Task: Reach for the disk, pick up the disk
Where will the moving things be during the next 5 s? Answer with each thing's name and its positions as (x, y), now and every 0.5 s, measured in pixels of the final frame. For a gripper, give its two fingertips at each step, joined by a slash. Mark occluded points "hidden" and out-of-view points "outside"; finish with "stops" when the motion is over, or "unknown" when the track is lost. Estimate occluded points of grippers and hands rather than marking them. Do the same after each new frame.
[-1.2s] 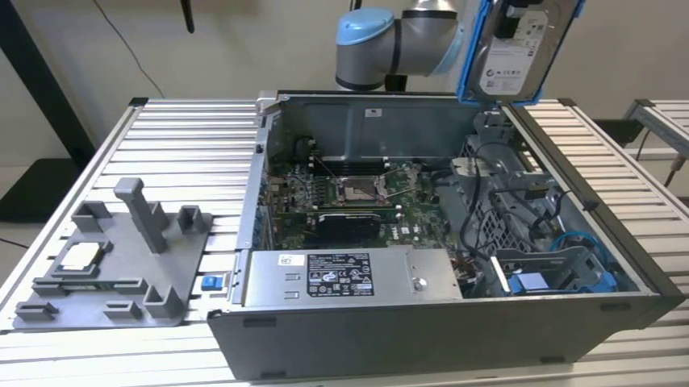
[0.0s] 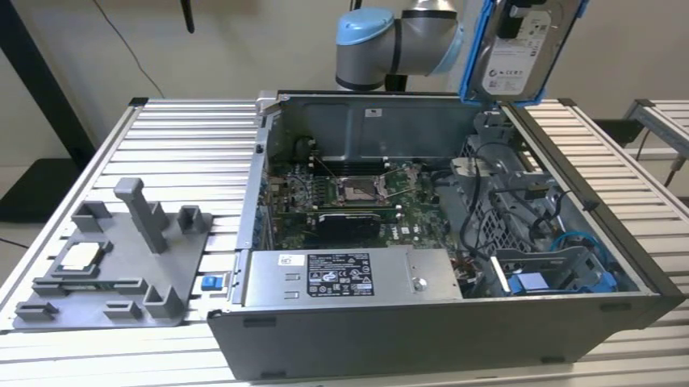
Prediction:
hard disk in blue caddy: (519, 42) (521, 43) (522, 44) (526, 47) (534, 53) (542, 61) (551, 70) (560, 78) (570, 89) (580, 104) (588, 116)
gripper: (504, 34)/(504, 34) (505, 34)/(505, 34) (506, 34)/(506, 34) (510, 38)/(510, 38) (517, 45)/(517, 45) (525, 53)/(525, 53) (533, 62)/(533, 62) (541, 71)/(541, 71) (550, 82)/(550, 82) (559, 93)/(559, 93) (569, 107)/(569, 107)

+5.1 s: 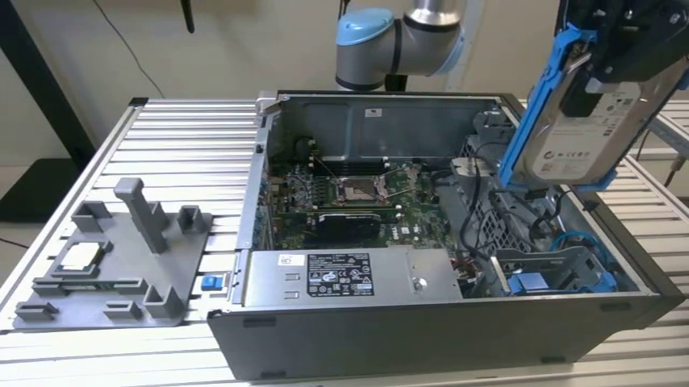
hard disk in blue caddy: (590, 118) (595, 132) (599, 149) (603, 169) (606, 188) (609, 206) (609, 216) (605, 215) (601, 212) stops
gripper: (570, 110)/(570, 110) (576, 125)/(576, 125) (577, 141)/(577, 141) (583, 161)/(583, 161) (591, 184)/(591, 184) (594, 203)/(594, 203) (592, 211)/(592, 211) (590, 211)/(590, 211) (582, 205)/(582, 205) stops

